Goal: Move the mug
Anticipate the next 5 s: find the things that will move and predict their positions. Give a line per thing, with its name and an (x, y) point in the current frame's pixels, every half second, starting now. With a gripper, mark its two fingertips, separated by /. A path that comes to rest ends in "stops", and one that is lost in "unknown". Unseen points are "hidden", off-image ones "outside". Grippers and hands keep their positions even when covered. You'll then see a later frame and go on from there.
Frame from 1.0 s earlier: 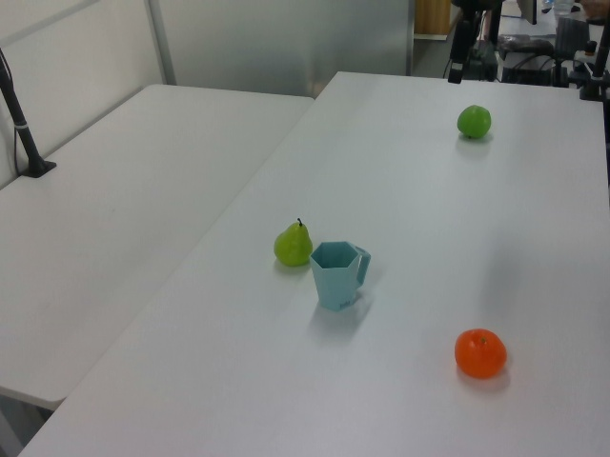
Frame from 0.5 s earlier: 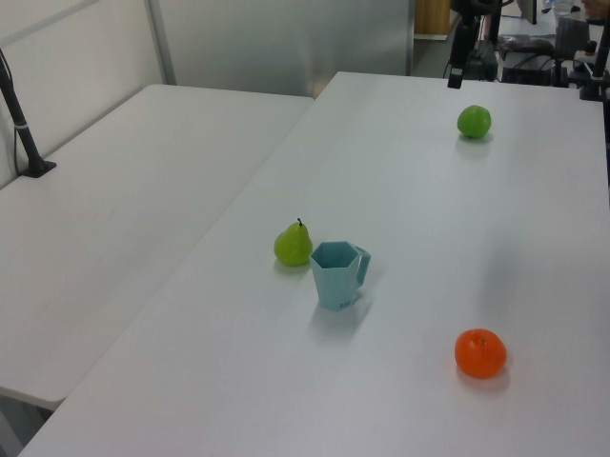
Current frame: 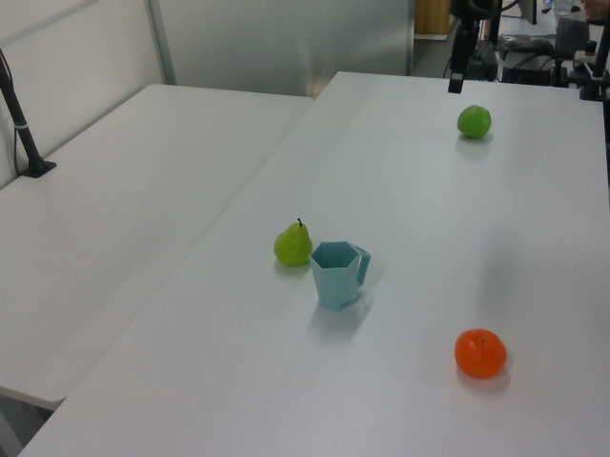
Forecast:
light blue hexagonal mug: (338, 274) (338, 274) (338, 274) (338, 274) (338, 274) (338, 274) (335, 276) (327, 278) (325, 277) (322, 253) (364, 192)
gripper: (462, 75)/(455, 92) (461, 94)/(458, 113) (420, 134)/(422, 155) (383, 167)/(390, 191) (361, 209)/(374, 235) (353, 238)/(367, 265) (351, 259)/(363, 281) (351, 266)/(357, 278) (351, 267)/(356, 276) (346, 249)/(350, 257) (383, 190)/(387, 198)

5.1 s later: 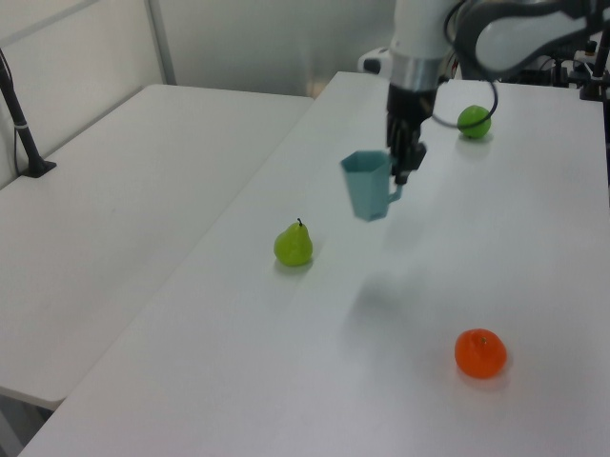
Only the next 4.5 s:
light blue hexagonal mug: (369, 185) (425, 121) (466, 140) (471, 158) (457, 169) (453, 172) stops
gripper: (391, 181)/(395, 189) (453, 115)/(455, 121) (499, 127)/(500, 132) (501, 157)/(501, 163) (481, 170)/(480, 176) (479, 173)/(478, 179) (488, 161)/(485, 181) (494, 98)/(494, 115) (487, 55)/(476, 69) (460, 50)/(444, 62)

